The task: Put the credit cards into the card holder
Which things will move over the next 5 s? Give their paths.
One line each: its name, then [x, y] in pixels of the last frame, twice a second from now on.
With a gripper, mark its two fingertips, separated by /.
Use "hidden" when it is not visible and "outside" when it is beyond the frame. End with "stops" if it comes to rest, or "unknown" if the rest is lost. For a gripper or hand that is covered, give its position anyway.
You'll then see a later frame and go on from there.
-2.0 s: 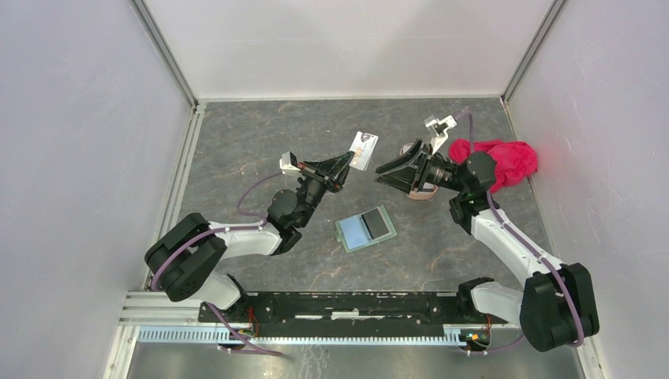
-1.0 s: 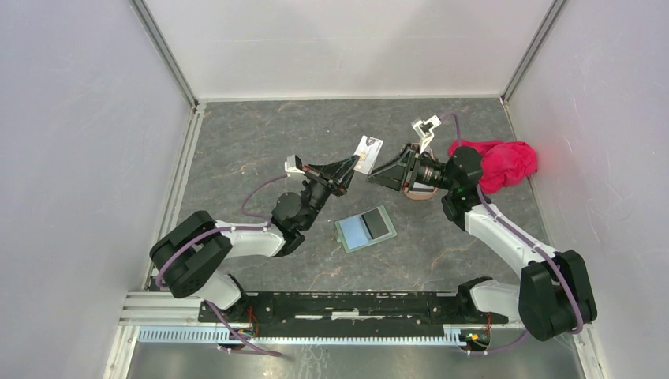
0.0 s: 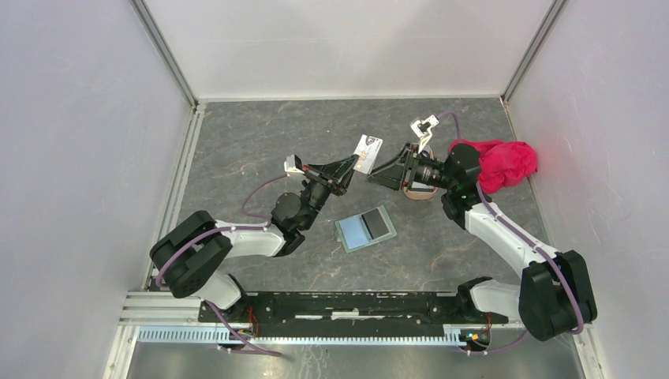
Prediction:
white printed credit card: [368, 154] [369, 155] [372, 154] [377, 158] [366, 151] [359, 175] [358, 201] [359, 217] [359, 222] stops
grey credit card with black stripe: hidden hidden hidden hidden [388, 157] [392, 166] [402, 167] [412, 164] [415, 161] stops
robot's left gripper: [358, 155]/[358, 155] [359, 156]/[359, 156] [363, 156]/[363, 156] [368, 159]/[368, 159] [356, 149]/[356, 149] [339, 169]/[339, 169] [352, 204]/[352, 204] [351, 214]/[351, 214] [351, 219]/[351, 219] stops
robot's right gripper: [366, 177]/[368, 173] [367, 173]/[369, 170] [369, 168]/[369, 167] [377, 171]/[377, 171] [385, 170]/[385, 170] [388, 180]/[388, 180] [403, 179]/[403, 179] [411, 175]/[411, 175] [426, 160]/[426, 160] [429, 167]/[429, 167] [434, 169]/[434, 169]

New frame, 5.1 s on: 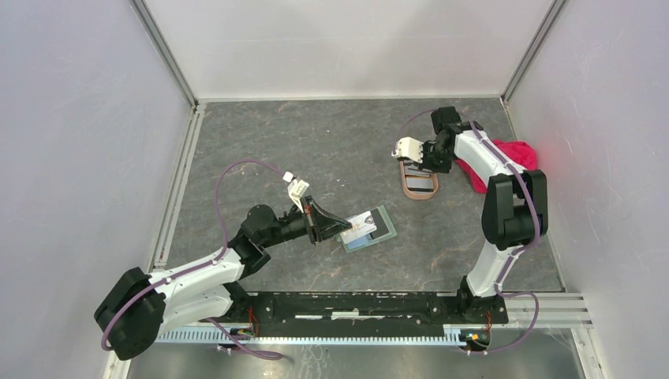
white printed credit card: [359, 227] [359, 227] [359, 227] [359, 227] [364, 223] [370, 218] [369, 220] [368, 226] [371, 224] [377, 217] [381, 211]
robot's left gripper: [351, 224]/[351, 224] [351, 224]/[351, 224] [352, 224]/[352, 224] [352, 224]/[352, 224] [354, 226]/[354, 226] [370, 214]/[370, 214] [365, 219]/[365, 219] [367, 222]/[367, 222] [366, 210]/[371, 218] [331, 187]/[349, 205] [345, 197]/[357, 207]
robot's right gripper: [434, 171]/[434, 171] [432, 178]/[432, 178] [432, 182]/[432, 181] [430, 185]/[430, 181] [420, 187]/[421, 177] [394, 224]/[391, 198] [387, 235]/[380, 211] [376, 232]/[373, 226] [373, 229]/[373, 229] [383, 218]/[383, 218] [391, 211]/[391, 211]

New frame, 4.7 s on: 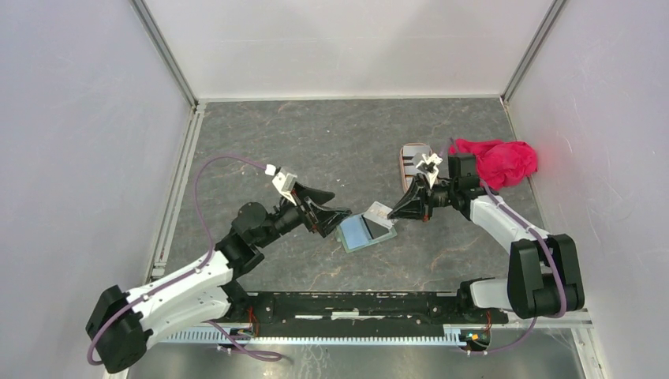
white printed credit card: [379, 215] [382, 209] [384, 203] [385, 202] [386, 201] [385, 208] [384, 218] stops
robot's left gripper: [335, 194]/[350, 208] [350, 203]/[361, 210] [362, 208]/[371, 210] [377, 206]/[383, 206] [386, 201]/[386, 201] [382, 205]/[382, 205] [383, 219]/[383, 219] [383, 223]/[383, 223] [381, 222]/[381, 222] [378, 219]/[378, 219] [336, 189]/[351, 202]
robot's right gripper: [388, 215]/[388, 215] [392, 208]/[392, 208] [392, 204]/[392, 204] [392, 203]/[392, 203] [391, 203]/[391, 203] [392, 208]/[392, 197] [389, 215]/[388, 205] [386, 217]/[385, 210] stops

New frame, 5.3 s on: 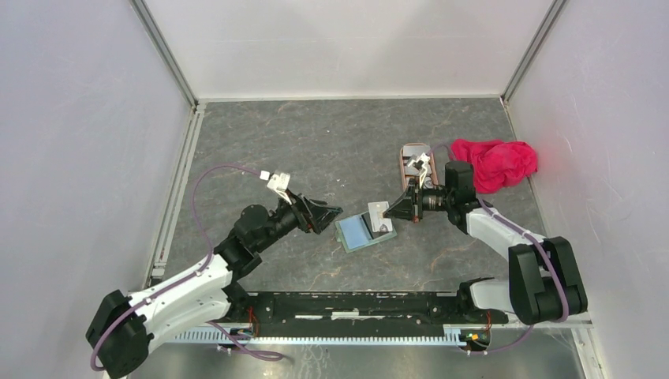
white printed credit card: [379, 217] [378, 200] [385, 206] [382, 213] [381, 216] [385, 214] [370, 208] [363, 210] [362, 208] [360, 198] [361, 197]
robot's left gripper: [326, 203]/[341, 208] [329, 221]/[341, 220] [338, 204]/[341, 200] [354, 213]/[354, 203] [371, 217]/[371, 207] [381, 212]/[381, 212] [371, 206]/[371, 206] [358, 209]/[358, 209] [359, 208]/[359, 208] [354, 194]/[354, 194] [355, 192]/[355, 192]
robot's right gripper: [384, 213]/[384, 213] [375, 215]/[375, 215] [387, 208]/[387, 208] [387, 211]/[387, 211] [386, 213]/[386, 213] [388, 218]/[387, 213] [400, 217]/[392, 185] [390, 214]/[389, 190] [379, 208]/[379, 197] [373, 207]/[371, 199] [368, 199]/[367, 195]

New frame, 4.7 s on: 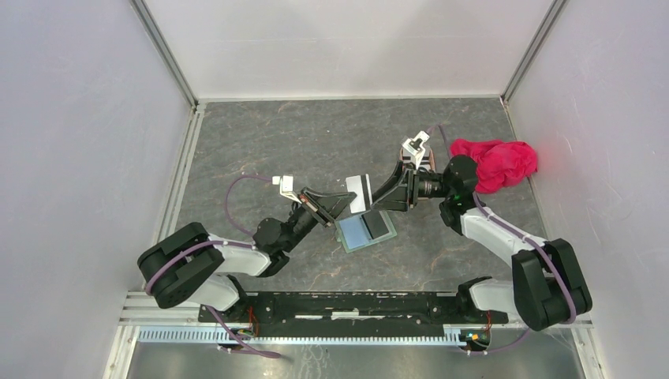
white printed credit card: [359, 194] [364, 200] [370, 207] [373, 224] [371, 220] [370, 217] [370, 219] [369, 221] stops
robot's left gripper: [355, 192]/[355, 192] [355, 192]/[355, 192] [328, 202]/[336, 204] [330, 220]/[342, 219] [337, 227]/[344, 225] [346, 228]/[352, 227] [349, 230]/[355, 230] [346, 234]/[348, 234] stops
robot's right gripper: [371, 205]/[369, 199] [365, 195]/[365, 195] [373, 204]/[373, 204] [377, 228]/[377, 228] [374, 217]/[374, 217] [373, 218]/[373, 218] [372, 220]/[372, 220] [373, 222]/[373, 222] [373, 225]/[373, 225] stops

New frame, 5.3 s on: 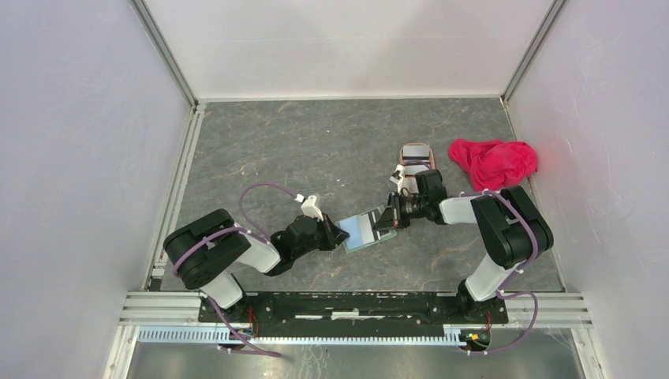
white printed credit card: [369, 227] [366, 229] [364, 230] [362, 230] [359, 231] [359, 231] [359, 232] [359, 233] stops
robot's left gripper: [348, 234]/[348, 234] [348, 234]/[348, 234] [348, 234]/[348, 234] [348, 234]/[349, 234] [347, 234]/[349, 234] [347, 228]/[349, 228] [344, 227]/[348, 227] [347, 217]/[352, 216] [360, 212]/[362, 211] [368, 215]/[369, 214] [363, 219]/[364, 219]
robot's right gripper: [373, 228]/[373, 228] [370, 230]/[370, 230] [368, 231]/[368, 231] [365, 231]/[365, 231] [363, 231]/[365, 231] [362, 231]/[366, 230] [362, 232]/[367, 229] [361, 235]/[366, 230] stops

